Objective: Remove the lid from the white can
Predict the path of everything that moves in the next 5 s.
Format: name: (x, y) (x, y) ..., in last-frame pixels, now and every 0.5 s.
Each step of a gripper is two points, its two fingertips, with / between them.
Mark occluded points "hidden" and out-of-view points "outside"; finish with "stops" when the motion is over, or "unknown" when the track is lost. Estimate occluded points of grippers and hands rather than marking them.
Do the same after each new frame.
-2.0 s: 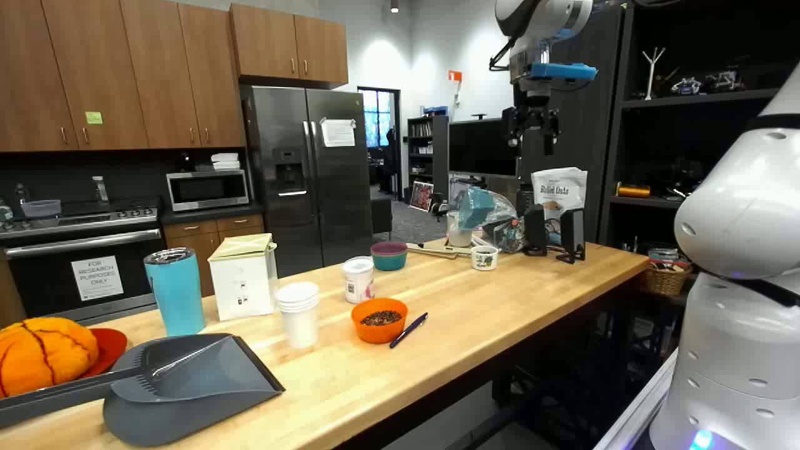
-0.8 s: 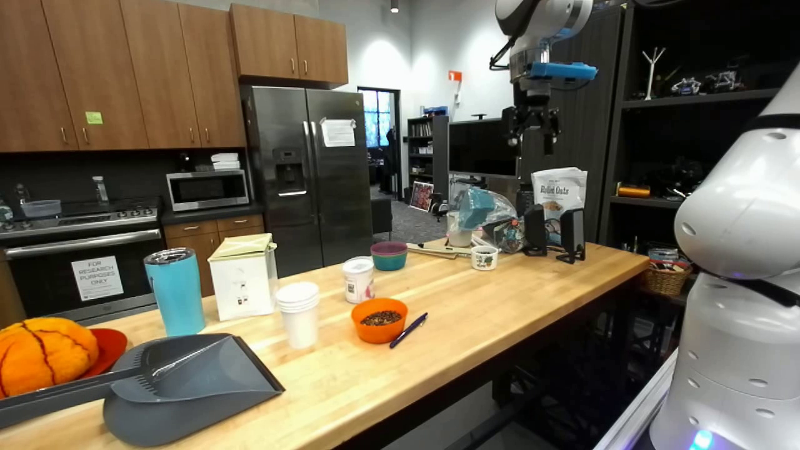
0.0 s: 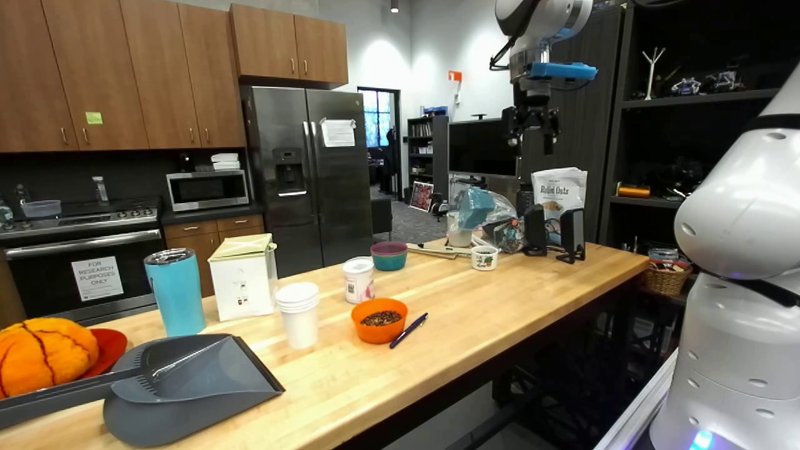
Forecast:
gripper: (548, 157)/(518, 159) (548, 157)/(518, 159) (548, 157)/(518, 159) (536, 158)/(507, 160) (506, 161)/(479, 163) (477, 175)/(452, 177) (455, 188)/(433, 190) (439, 199)/(419, 203) (434, 205)/(415, 209) (431, 206)/(412, 211) (420, 210)/(402, 216)

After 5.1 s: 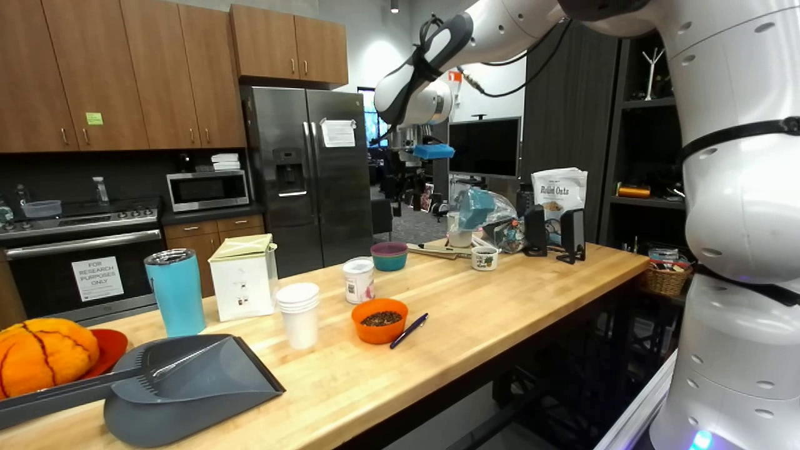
gripper: (416, 212)/(398, 217) (399, 218)/(384, 225) (390, 227)/(378, 235) (378, 234)/(369, 241) (368, 239)/(360, 246) (357, 248)/(350, 255) (355, 253)/(348, 259) (357, 252)/(350, 259) (357, 258)/(350, 263) stops

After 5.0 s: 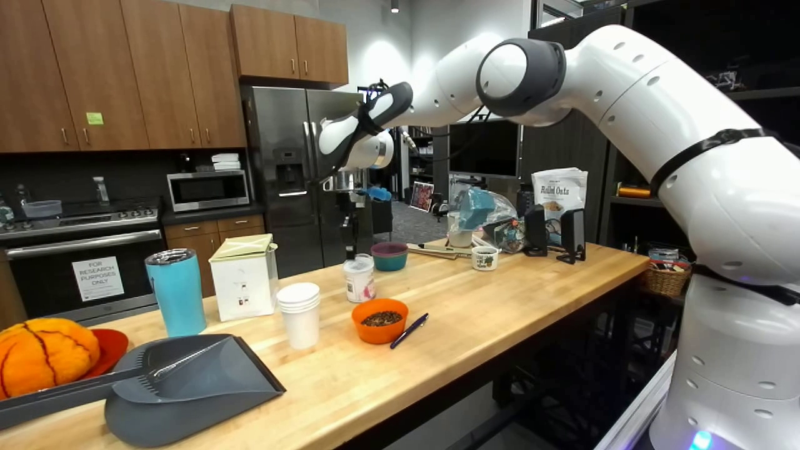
gripper: (353, 258)/(352, 259) (354, 256)/(353, 256) (355, 254)/(355, 255) (356, 253)/(356, 254) stops

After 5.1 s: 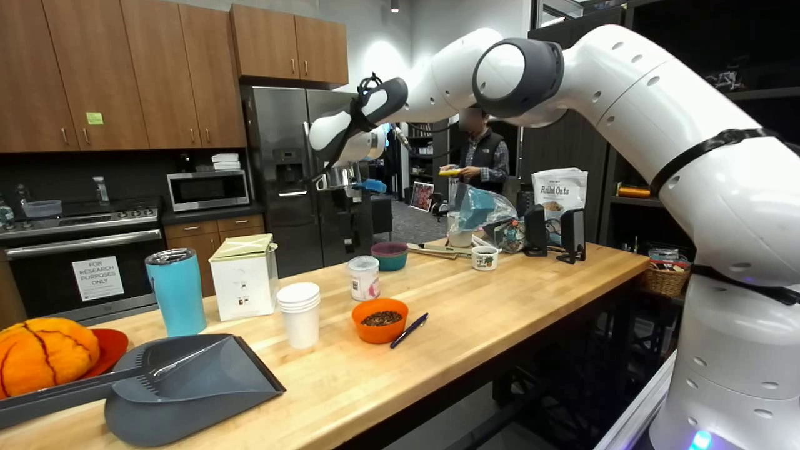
clear plastic lid: (362, 262) (362, 262) (362, 262) (362, 263) (361, 266) (355, 271) (347, 270) (343, 263) (346, 252) (359, 247) (378, 246)
gripper: (358, 248)/(352, 253) (360, 254)/(354, 259) (360, 255)/(353, 260) (360, 261)/(356, 264) (359, 261)/(357, 262) (356, 259)/(355, 259) (348, 258)/(347, 259) (342, 248)/(342, 248) (346, 236)/(345, 237) (359, 234)/(358, 234) (381, 233)/(380, 233)

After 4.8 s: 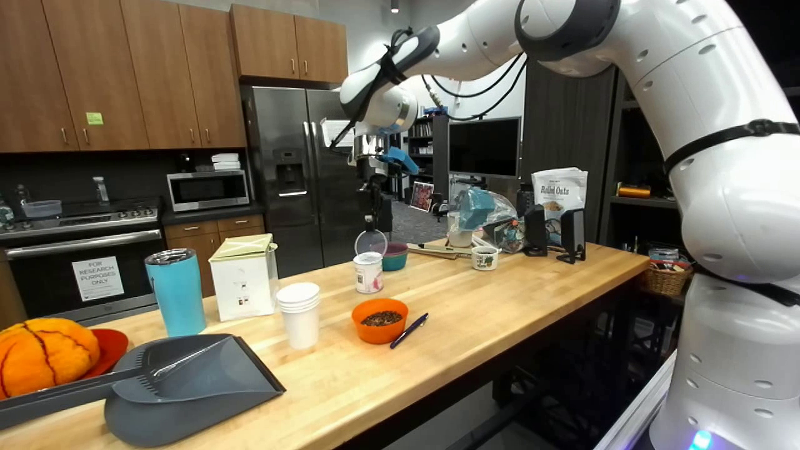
clear plastic lid: (371, 245) (387, 248) (395, 257) (402, 264) (405, 266) (413, 272) (417, 278) (416, 282) (403, 283) (391, 283) (388, 285)
gripper: (373, 233)/(372, 232) (390, 235)/(388, 235) (400, 247)/(398, 247) (405, 252)/(403, 251) (409, 254)/(407, 254) (418, 260)/(415, 259) (423, 265)/(421, 265) (423, 269)/(421, 270) (408, 270)/(406, 270) (397, 270)/(395, 270) (394, 272)/(393, 272)

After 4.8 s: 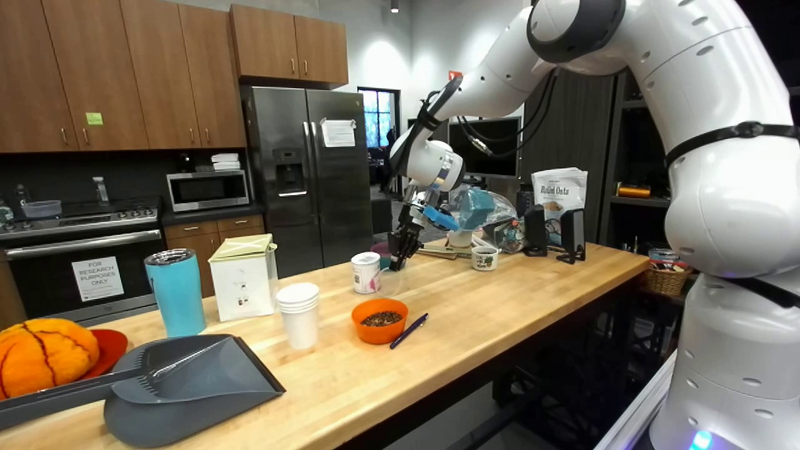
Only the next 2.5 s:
gripper: (395, 272)/(393, 271) (395, 276)/(394, 275) (400, 280)/(398, 279) (402, 282)/(400, 281) (408, 285)/(400, 283) (419, 283)/(399, 278)

